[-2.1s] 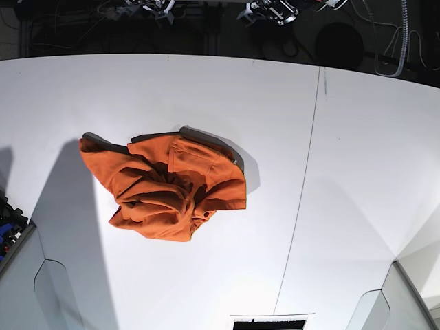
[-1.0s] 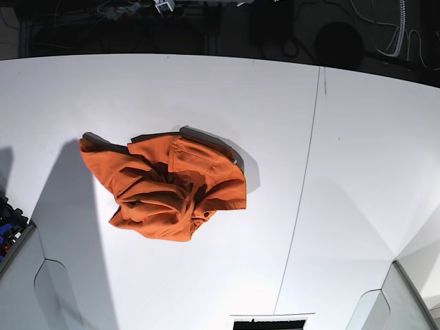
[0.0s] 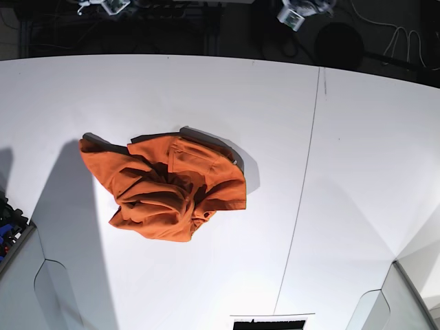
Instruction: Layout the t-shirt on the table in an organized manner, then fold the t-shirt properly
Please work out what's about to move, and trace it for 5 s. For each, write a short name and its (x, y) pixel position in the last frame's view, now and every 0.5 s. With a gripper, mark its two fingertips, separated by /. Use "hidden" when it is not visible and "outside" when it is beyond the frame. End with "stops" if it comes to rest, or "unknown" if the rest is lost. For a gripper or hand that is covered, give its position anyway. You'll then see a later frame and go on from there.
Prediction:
orange t-shirt: (168, 184) (168, 184) (169, 185) (169, 185) (167, 184) (167, 184) (167, 184) (175, 185) (209, 189) (208, 201) (208, 201)
robot's left gripper: (275, 19)/(264, 13) (326, 98)/(309, 87) (320, 178)/(303, 169) (262, 204)/(247, 195) (237, 204)/(222, 195) (237, 214)/(222, 206) (239, 209)/(225, 202) (223, 195)/(221, 194) (311, 235)/(309, 235) (329, 250)/(311, 244) (297, 190)/(281, 183)
robot's right gripper: (138, 7)/(138, 7) (85, 120)/(67, 123) (80, 168)/(59, 164) (95, 164)/(75, 161) (103, 164)/(83, 161) (105, 164)/(86, 160) (105, 164)/(86, 160) (96, 162)/(93, 162) (47, 183)/(46, 182) (58, 185)/(34, 176) (150, 178)/(124, 179)

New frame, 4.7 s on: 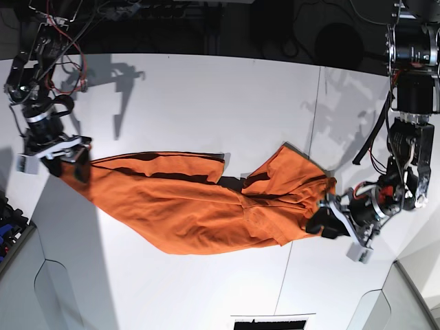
orange t-shirt: (208, 201) (208, 201) (208, 203) (217, 198) (226, 181) (235, 164) (238, 158) (238, 158) (231, 165) (229, 169) (242, 159)
robot's left gripper: (320, 239)/(303, 233) (293, 181)/(277, 174) (290, 180)/(279, 175) (323, 176)/(322, 176) (349, 169)/(348, 168) (353, 144)/(352, 143) (350, 130)/(349, 129) (345, 129)/(343, 128) (349, 126)/(348, 126) (367, 129)/(362, 125) (368, 141)/(360, 135)
robot's right gripper: (77, 185)/(54, 178) (186, 167)/(157, 175) (203, 180)/(189, 186) (169, 183)/(168, 184) (85, 188)/(84, 188) (73, 190)/(50, 188) (185, 200)/(159, 211) (287, 169)/(268, 190) (241, 227)/(241, 227) (171, 285)/(140, 290) (146, 221)/(119, 221)

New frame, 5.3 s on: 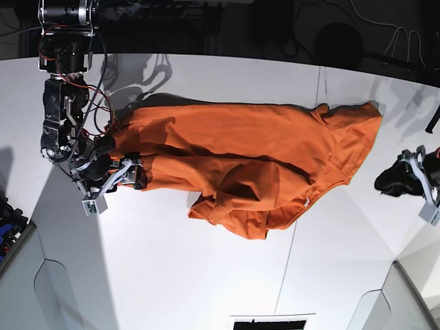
orange t-shirt: (243, 159) (244, 157) (244, 157) (260, 163) (261, 163) (260, 163) (260, 163) (258, 163) (244, 176) (195, 228) (185, 220)
robot's left gripper: (383, 191)/(373, 185) (314, 202)/(303, 191) (306, 209)/(293, 202) (365, 208)/(351, 203) (347, 256)/(333, 249) (281, 245)/(267, 237) (294, 242)/(280, 235) (277, 234)/(276, 234) (282, 282)/(281, 282) outside (372, 308)/(371, 308)
robot's right gripper: (141, 194)/(115, 194) (143, 172)/(117, 173) (144, 164)/(118, 166) (143, 163)/(117, 166) (131, 171)/(103, 174) (88, 170)/(63, 165) (98, 152)/(74, 148) (100, 151)/(77, 148) (74, 181)/(73, 181) (48, 225)/(47, 225) (78, 178)/(77, 178)

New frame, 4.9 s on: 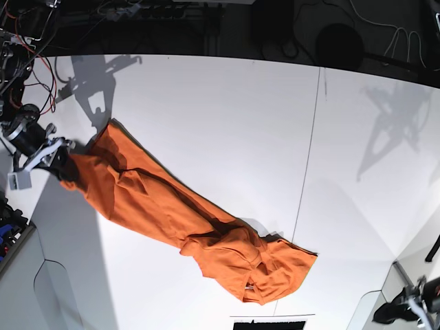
orange t-shirt: (184, 220) (186, 219) (186, 219) (187, 219) (187, 219) (186, 217) (180, 213) (199, 205) (222, 196) (234, 188) (252, 179)
robot's left gripper: (370, 325)/(369, 325) (293, 270)/(280, 264) (241, 265)/(228, 249) (209, 255)/(204, 248) (216, 253)/(204, 236) (216, 238)/(215, 237) (263, 280)/(262, 280) (309, 245)/(308, 245) (343, 249)/(343, 248) (343, 243)/(343, 243) (373, 253)/(372, 253)
robot's right gripper: (72, 185)/(71, 185) (95, 157)/(94, 157) (94, 155)/(93, 155) (94, 155)/(93, 155) (94, 155)/(93, 154) (94, 154)/(93, 154) (92, 158)/(91, 158) (97, 154)/(96, 154) (103, 170)/(94, 171) (176, 147)/(171, 150) (232, 122)/(226, 129)

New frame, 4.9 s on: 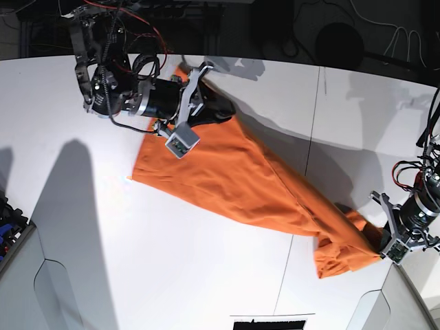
orange t-shirt: (251, 180) (258, 176) (258, 178) (268, 178) (293, 176) (317, 174) (314, 168) (311, 162) (304, 163) (270, 203) (298, 203)
robot's left gripper: (372, 254)/(371, 253) (371, 246)/(371, 245) (375, 253)/(374, 253) (375, 253)/(374, 253) (375, 253)/(374, 253) (427, 249)/(426, 249) (424, 251)/(423, 251) (413, 249)/(413, 249) (413, 249)/(412, 249) (412, 249)/(411, 249) (406, 246)/(405, 245)
robot's right gripper: (231, 122)/(228, 125) (199, 156)/(188, 163) (242, 108)/(224, 129) (236, 106)/(222, 121) (221, 145)/(220, 146) (276, 121)/(275, 122) (261, 149)/(244, 167) (225, 179)/(205, 189) (220, 170)/(219, 171) (181, 245)/(180, 246) (247, 178)/(228, 193)

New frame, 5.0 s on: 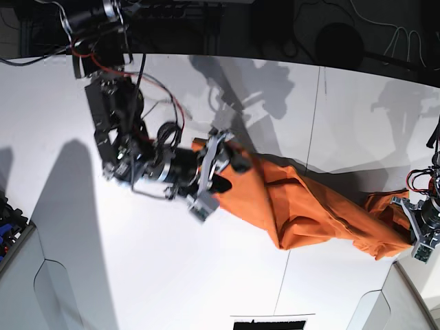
orange t-shirt: (298, 203) (289, 197) (288, 197) (288, 197) (288, 197) (288, 197) (288, 197) (289, 197) (290, 197) (291, 205) (288, 203)
robot's left gripper: (406, 246)/(405, 245) (405, 242)/(404, 242) (390, 221)/(389, 220) (390, 221)/(389, 220) (390, 220)/(389, 220) (389, 218)/(389, 217) (389, 217)/(388, 216) (389, 217)/(388, 216) (389, 217)/(388, 216) (392, 218)/(392, 217) (397, 219)/(395, 218)
robot's right gripper: (247, 178)/(228, 193) (185, 213)/(163, 219) (199, 199)/(179, 202) (236, 203)/(217, 207) (223, 203)/(223, 203) (204, 239)/(204, 239) (202, 217)/(185, 218) (224, 199)/(207, 201) (224, 197)/(223, 197) (217, 235)/(216, 235) (209, 224)/(208, 224)

